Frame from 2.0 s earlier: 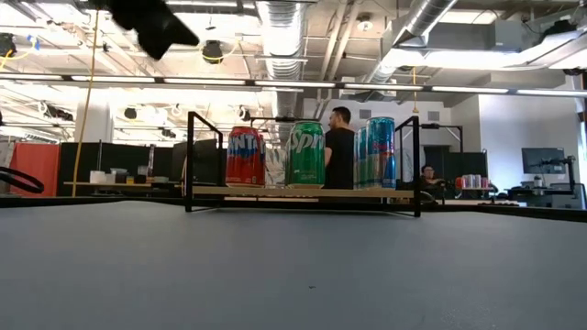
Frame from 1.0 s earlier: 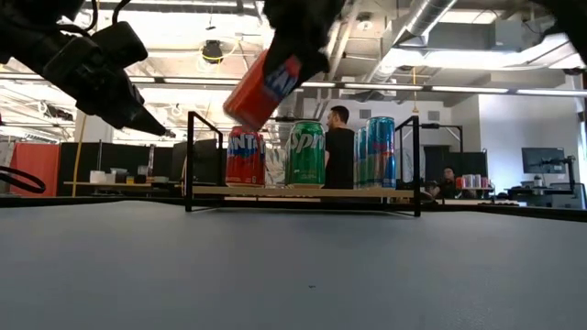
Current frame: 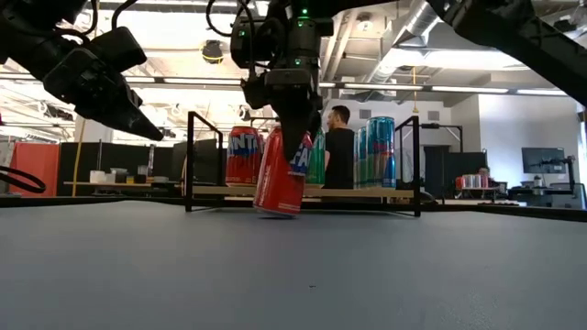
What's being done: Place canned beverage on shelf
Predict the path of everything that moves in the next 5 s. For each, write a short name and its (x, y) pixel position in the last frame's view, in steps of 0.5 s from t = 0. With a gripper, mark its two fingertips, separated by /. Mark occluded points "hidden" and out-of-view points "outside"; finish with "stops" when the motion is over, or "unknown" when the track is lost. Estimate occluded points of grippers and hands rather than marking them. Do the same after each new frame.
red Fanta can: (283, 171) (270, 173) (270, 173) (269, 173) (266, 173) (263, 173) (257, 172) (239, 171) stops
robot's left gripper: (162, 135)/(162, 135) (162, 135)/(162, 135) (168, 133)/(166, 132) (190, 162)/(185, 161) (199, 176)/(197, 176) (201, 175)/(200, 173) (202, 173)/(204, 171) (204, 173)/(207, 172) (205, 177)/(205, 178) (215, 183)/(215, 178) (226, 167)/(232, 159)
robot's right gripper: (296, 161)/(303, 168) (304, 157)/(312, 166) (324, 100)/(325, 113) (322, 128)/(331, 138) (309, 189)/(312, 189) (289, 212)/(289, 212) (294, 207)/(294, 207) (270, 183)/(270, 183) (268, 186)/(268, 186) (271, 194)/(271, 194) (273, 197)/(273, 197)

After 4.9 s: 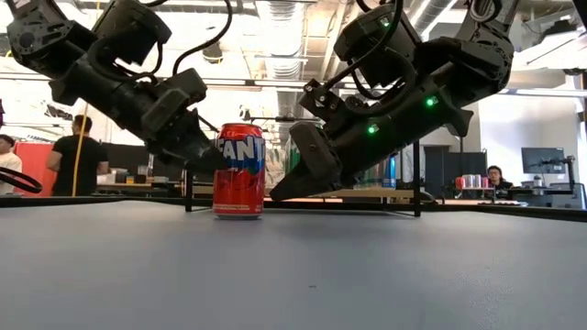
red Fanta can: (239, 171) (249, 171) (248, 171) (245, 143) (248, 125) (252, 131) (244, 140) (242, 145) (244, 150) (245, 150) (236, 149)
black-framed wooden shelf: (304, 178) (304, 178) (304, 178) (304, 178) (304, 178) (304, 178) (297, 178) (295, 178) (295, 178) (294, 178) (285, 177)
red Fanta can: (243, 157) (243, 157) (243, 157) (243, 157) (243, 157) (243, 157) (237, 156) (235, 156) (235, 156) (234, 156) (222, 155)
green Sprite can: (306, 154) (306, 154) (306, 154) (306, 154) (306, 154) (306, 154) (301, 154) (300, 154) (299, 154) (299, 154) (290, 153)
robot's left gripper: (223, 172)/(227, 166) (253, 168)/(262, 163) (263, 172)/(272, 169) (254, 129)/(265, 129) (249, 125)/(262, 123) (255, 141)/(268, 139) (245, 140)/(263, 138) (241, 152)/(260, 153) (240, 157)/(263, 158) (233, 161)/(260, 163) (222, 159)/(248, 159)

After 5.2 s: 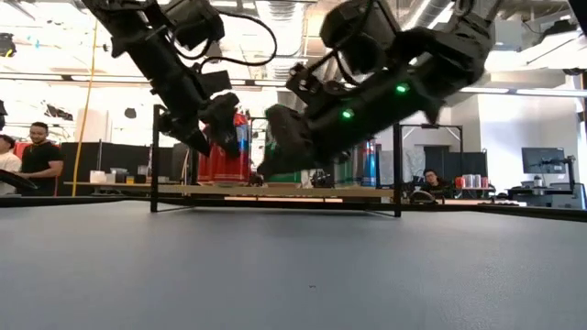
red Fanta can: (230, 148) (233, 149) (236, 149) (238, 149) (238, 149) (238, 149) (238, 149) (238, 149) (236, 149) (216, 149) (211, 149)
robot's left gripper: (213, 154)/(237, 155) (213, 149)/(235, 148) (220, 130)/(234, 126) (205, 105)/(216, 100) (177, 64)/(187, 54) (171, 52)/(177, 41) (169, 54)/(172, 45) (173, 49)/(173, 44) (170, 53)/(169, 46) (170, 54)/(169, 46) (164, 59)/(161, 54)
robot's right gripper: (262, 175)/(262, 175) (248, 161)/(248, 161) (248, 159)/(248, 159) (254, 160)/(254, 160) (264, 139)/(264, 139) (267, 132)/(267, 132) (253, 141)/(253, 141) (257, 149)/(257, 149) (263, 150)/(263, 150) (233, 151)/(233, 151) (220, 160)/(220, 160)

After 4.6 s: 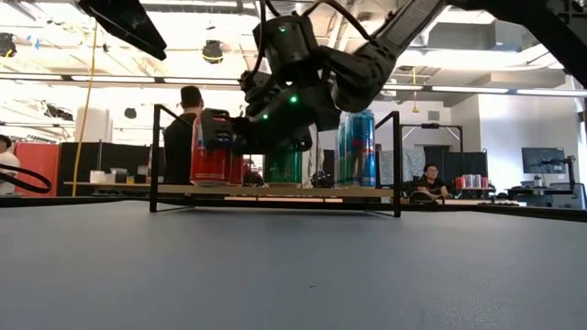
robot's right gripper: (234, 150)/(234, 150) (218, 160)/(218, 160) (212, 154)/(212, 154) (203, 146)/(203, 146) (206, 137)/(206, 137) (252, 135)/(252, 135) (314, 82)/(314, 82) (306, 113)/(306, 113) (307, 122)/(307, 122) (303, 121)/(303, 121) (298, 117)/(298, 117)

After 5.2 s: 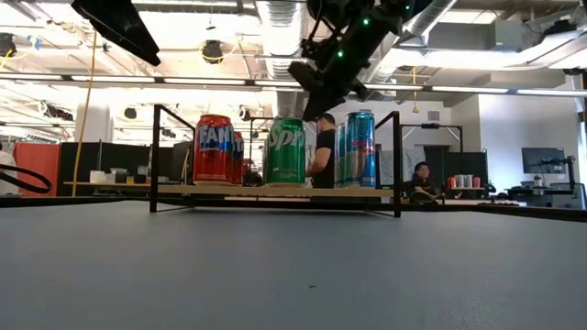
robot's left gripper: (163, 61)/(160, 51) (163, 61)/(160, 51) (162, 62)/(158, 53) (161, 63)/(157, 52) (161, 63)/(157, 52) (161, 62)/(159, 50) (162, 62)/(160, 52) (216, 70)/(218, 72) (242, 103)/(241, 110) (239, 125)/(236, 135) (238, 116)/(235, 124)
robot's right gripper: (304, 119)/(304, 119) (304, 122)/(304, 122) (304, 124)/(304, 124) (300, 120)/(300, 120) (306, 120)/(306, 120) (301, 134)/(301, 134) (298, 118)/(298, 118) (313, 59)/(313, 59) (323, 62)/(323, 62) (323, 66)/(323, 66) (322, 68)/(322, 68)

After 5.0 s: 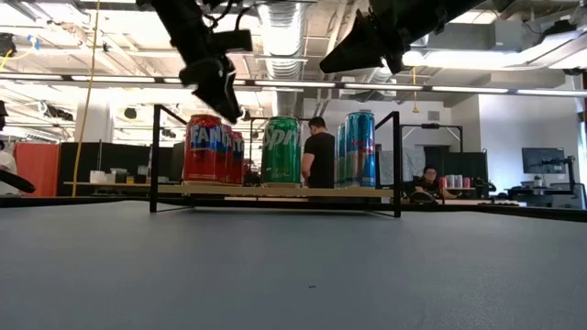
robot's left gripper: (238, 116)/(235, 124) (224, 33)/(224, 16) (184, 51)/(172, 23) (162, 82)/(144, 53) (151, 95)/(130, 68) (153, 95)/(136, 74) stops
robot's right gripper: (322, 68)/(322, 68) (322, 53)/(322, 53) (373, 55)/(373, 55) (420, 87)/(420, 87) (440, 95)/(440, 95) (457, 160)/(457, 160) (459, 177)/(459, 177) stops

